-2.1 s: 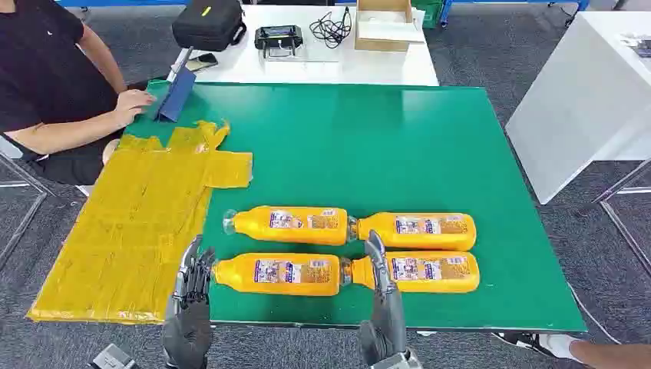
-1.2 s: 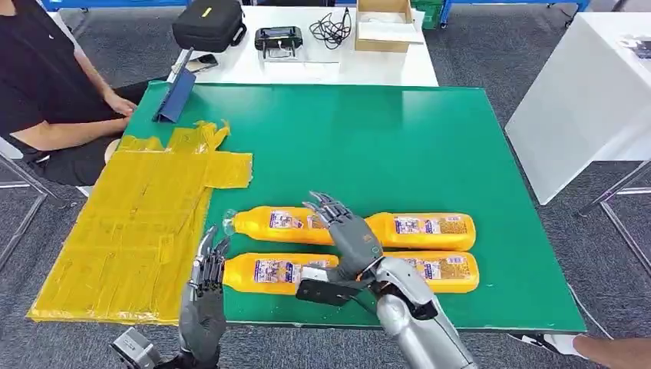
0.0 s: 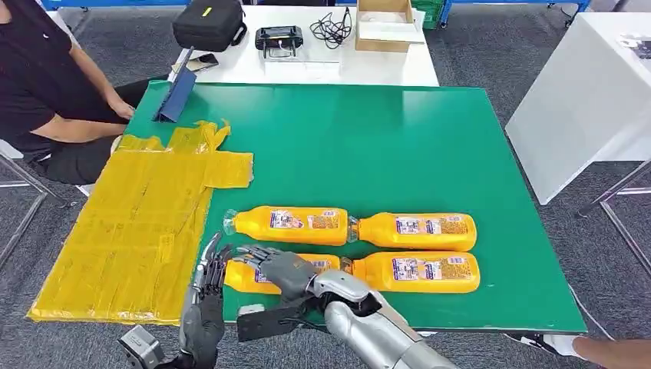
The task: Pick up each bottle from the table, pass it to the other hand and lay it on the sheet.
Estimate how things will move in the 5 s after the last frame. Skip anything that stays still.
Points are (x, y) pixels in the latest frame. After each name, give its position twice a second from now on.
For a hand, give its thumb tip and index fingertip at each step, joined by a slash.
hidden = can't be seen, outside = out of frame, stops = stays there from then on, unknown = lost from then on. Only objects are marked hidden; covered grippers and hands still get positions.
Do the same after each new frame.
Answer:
orange detergent bottle: (275, 274) (274, 274) (274, 273) (277, 272) (279, 271) (267, 248) (271, 229) (260, 237) (245, 253) (231, 268) (220, 279)
left robot hand: (218, 275)/(220, 233) (203, 277)/(200, 233) (193, 277)/(192, 232) (138, 322)/(174, 238) (114, 359)/(182, 243) (163, 286)/(196, 205) (164, 280)/(189, 214) (201, 277)/(191, 216) (214, 281)/(197, 227) (227, 285)/(204, 239) (239, 286)/(212, 246)
right robot hand: (245, 309)/(233, 257) (238, 299)/(243, 246) (245, 303)/(254, 252) (256, 299)/(261, 253) (263, 296)/(264, 253) (267, 273)/(267, 225) (274, 266)/(286, 209) (264, 276)/(276, 212) (254, 289)/(257, 226) (244, 301)/(239, 240) (238, 310)/(226, 250)

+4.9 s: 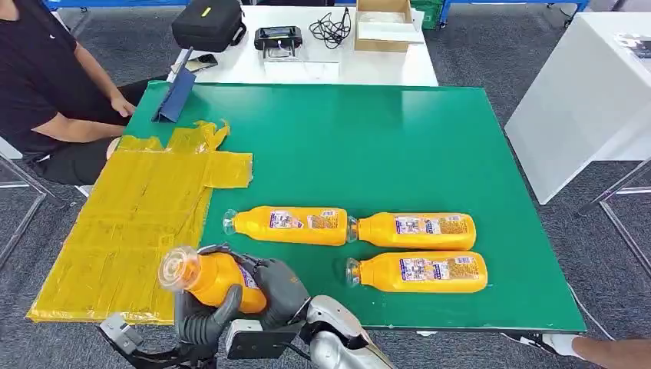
orange detergent bottle: (219, 280) (227, 273) (227, 272) (227, 272) (173, 251) (166, 249) (175, 244) (183, 237) (190, 231) stops
orange detergent bottle: (288, 225) (288, 225) (288, 225) (288, 225) (288, 225) (288, 225) (289, 222) (291, 218) (293, 214) stops
left robot hand: (237, 287)/(209, 248) (247, 281)/(226, 240) (249, 280)/(228, 237) (249, 280)/(228, 237) (218, 266)/(207, 220) (215, 261)/(210, 217) (220, 258)/(219, 213) (224, 253)/(228, 209) (226, 249)/(232, 202) (215, 243)/(219, 188) (204, 238)/(205, 174)
right robot hand: (236, 311)/(224, 252) (244, 309)/(234, 242) (245, 308)/(235, 239) (245, 308)/(235, 239) (253, 278)/(259, 202) (265, 269)/(271, 192) (274, 249)/(279, 180) (282, 226)/(287, 166) (290, 209)/(296, 157) (300, 220)/(307, 175) (310, 231)/(317, 193)
human hand on the left: (130, 123)/(135, 129) (130, 123)/(135, 129) (133, 85)/(146, 86) (126, 74)/(150, 81) (127, 75)/(151, 83) (135, 98)/(145, 105) (138, 105)/(145, 111) (141, 106)/(146, 113) (138, 106)/(145, 113) (114, 99)/(130, 107) (91, 93)/(116, 100)
human hand on the right: (124, 111)/(135, 113) (124, 110)/(136, 111) (127, 83)/(141, 84) (130, 87)/(144, 90) (132, 93)/(146, 96) (128, 103)/(141, 105) (128, 107)/(140, 109) (129, 109)/(141, 111) (131, 110)/(143, 112) (132, 110)/(144, 109) (134, 109)/(145, 106)

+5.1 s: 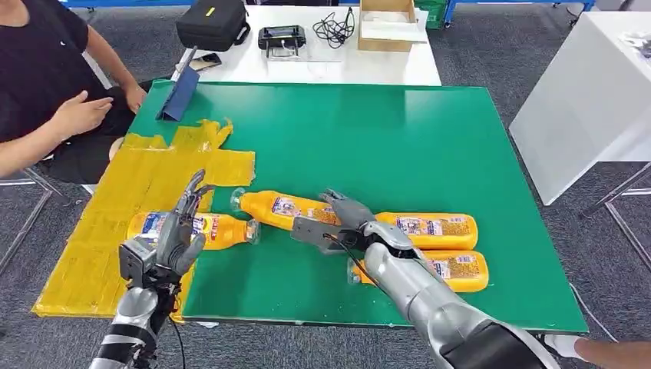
orange detergent bottle: (190, 231) (186, 231) (181, 230) (111, 223) (59, 216) (78, 141) (185, 61) (238, 49) stops
orange detergent bottle: (293, 212) (292, 212) (291, 211) (292, 212) (293, 220) (301, 223) (331, 179) (315, 165) (239, 180) (169, 233) (151, 257)
orange detergent bottle: (415, 230) (415, 230) (415, 230) (415, 230) (416, 231) (420, 231) (439, 227) stops
left robot hand: (201, 236)/(202, 171) (201, 233)/(206, 168) (200, 229)/(210, 165) (209, 222)/(221, 160) (218, 211)/(230, 151) (226, 211)/(241, 151) (194, 225)/(193, 156) (186, 240)/(182, 167) (198, 261)/(186, 190) (205, 276)/(178, 201) (204, 282)/(176, 213)
right robot hand: (312, 233)/(319, 197) (311, 241)/(315, 197) (310, 248)/(311, 197) (310, 253)/(309, 201) (312, 252)/(308, 212) (316, 254)/(318, 215) (328, 230)/(346, 189) (312, 220)/(335, 177) (260, 239)/(270, 183) (218, 286)/(211, 223) (207, 307)/(191, 241)
human hand on the left: (86, 92)/(113, 99) (146, 159)/(169, 164) (206, 225)/(225, 228) (138, 212)/(154, 224) (73, 192)/(61, 218) (61, 104)/(75, 127) (170, 27)/(183, 38) (226, 22)/(237, 29) (169, 43)/(177, 50) (130, 92)/(136, 99) (137, 106)/(142, 113)
human hand on the right: (134, 109)/(145, 105) (129, 101)/(142, 104) (124, 94)/(139, 103) (122, 94)/(139, 103) (121, 95)/(139, 104) (124, 98)/(142, 108) (120, 91)/(138, 100) stops

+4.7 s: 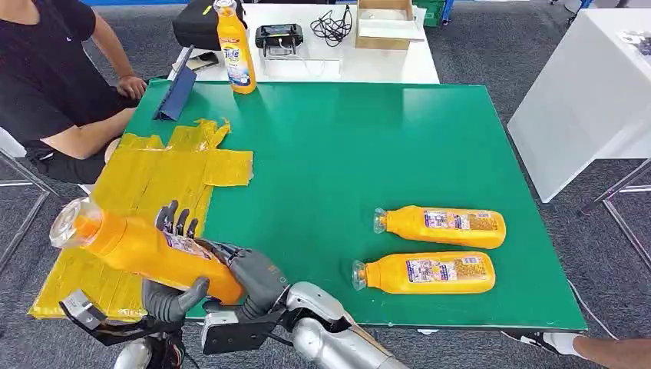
orange detergent bottle: (151, 255) (151, 259) (168, 257) (208, 248) (207, 248) (195, 251) (184, 254) (186, 255) (203, 223) (215, 197) (216, 192)
left robot hand: (204, 281)/(175, 202) (204, 282)/(177, 220) (209, 280)/(186, 226) (221, 273)/(203, 214) (215, 272)/(203, 216) (203, 273)/(199, 222) (191, 273)/(194, 227) (192, 265)/(193, 217) (194, 259)/(187, 207) (191, 243)/(156, 182) (176, 244)/(127, 179)
right robot hand: (206, 305)/(195, 241) (207, 309)/(188, 242) (217, 306)/(199, 235) (241, 293)/(239, 218) (281, 287)/(276, 213) (324, 283)/(313, 212) (367, 278)/(349, 211) (361, 284)/(346, 221) (365, 289)/(348, 229) (377, 287)/(362, 230) (398, 288)/(383, 231)
human hand on the left: (136, 107)/(141, 114) (137, 106)/(142, 113) (139, 103)/(144, 110) (142, 99)/(147, 105) (142, 99)/(147, 105) (140, 100)/(146, 107) (139, 101)/(144, 108) (139, 100)/(144, 107) (133, 93)/(143, 99) (147, 124)/(155, 131) (179, 162)/(174, 184)

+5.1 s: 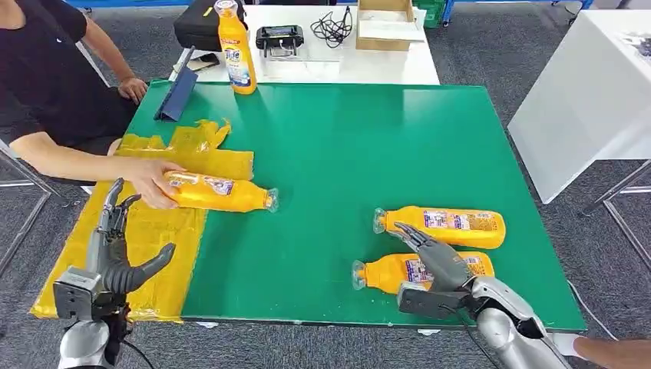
orange detergent bottle: (216, 192) (202, 205) (187, 218) (168, 227) (116, 219) (64, 198) (78, 121) (214, 60) (229, 62) stops
orange detergent bottle: (427, 273) (427, 273) (426, 272) (426, 272) (457, 286) (477, 298) (409, 262) (310, 175) (228, 204) (216, 215) (216, 221)
left robot hand: (173, 245)/(122, 179) (173, 249)/(124, 182) (173, 252)/(126, 185) (173, 256)/(128, 188) (177, 248)/(131, 180) (183, 240)/(139, 171) (191, 240)/(156, 172) (225, 240)/(201, 163) (244, 247)/(216, 171) (245, 247)/(231, 164) (247, 251)/(233, 180)
right robot hand: (403, 288)/(388, 231) (411, 291)/(400, 235) (420, 293)/(413, 239) (426, 293)/(423, 240) (467, 308)/(464, 261) (496, 321)/(491, 278) (431, 292)/(424, 245) (314, 223)/(337, 173) (250, 255)/(258, 198) (238, 267)/(250, 211) (238, 271)/(249, 215)
human hand on the left: (186, 169)/(178, 195) (191, 186)/(191, 211) (196, 203)/(204, 228) (195, 211)/(205, 235) (148, 200)/(149, 225) (84, 173)/(78, 195) (55, 83)/(66, 99) (205, 32)/(217, 44) (233, 43)/(241, 55) (112, 53)/(116, 47) (125, 78)/(129, 78)

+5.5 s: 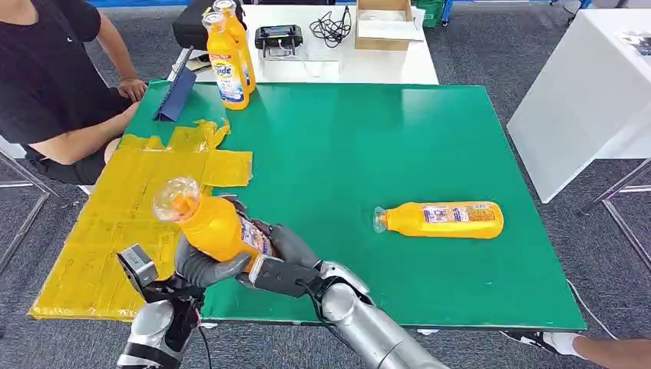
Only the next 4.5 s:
orange detergent bottle: (217, 226) (219, 227) (228, 229) (185, 230) (168, 247) (167, 243) (177, 224) (180, 222) (179, 224) (167, 222)
left robot hand: (248, 256)/(235, 197) (254, 256)/(238, 196) (258, 254)/(237, 199) (211, 252)/(204, 197) (198, 258)/(194, 215) (197, 254)/(197, 215) (202, 243)/(207, 203) (206, 229)/(208, 190) (193, 218)/(192, 172) (169, 215)/(168, 158)
right robot hand: (237, 275)/(247, 219) (247, 273)/(251, 216) (284, 232)/(288, 163) (356, 212)/(355, 161) (384, 194)/(380, 147) (404, 197)/(397, 149) (419, 215)/(409, 162) (439, 227)/(428, 173) (453, 239)/(442, 187) (458, 253)/(445, 203)
human hand on the left: (137, 103)/(142, 109) (138, 102)/(143, 108) (140, 99)/(145, 105) (138, 102)/(143, 108) (139, 101)/(144, 107) (140, 102)/(145, 108) (141, 103)/(146, 109) (125, 95)/(129, 90) (151, 129)/(159, 127) (200, 199)/(214, 216)

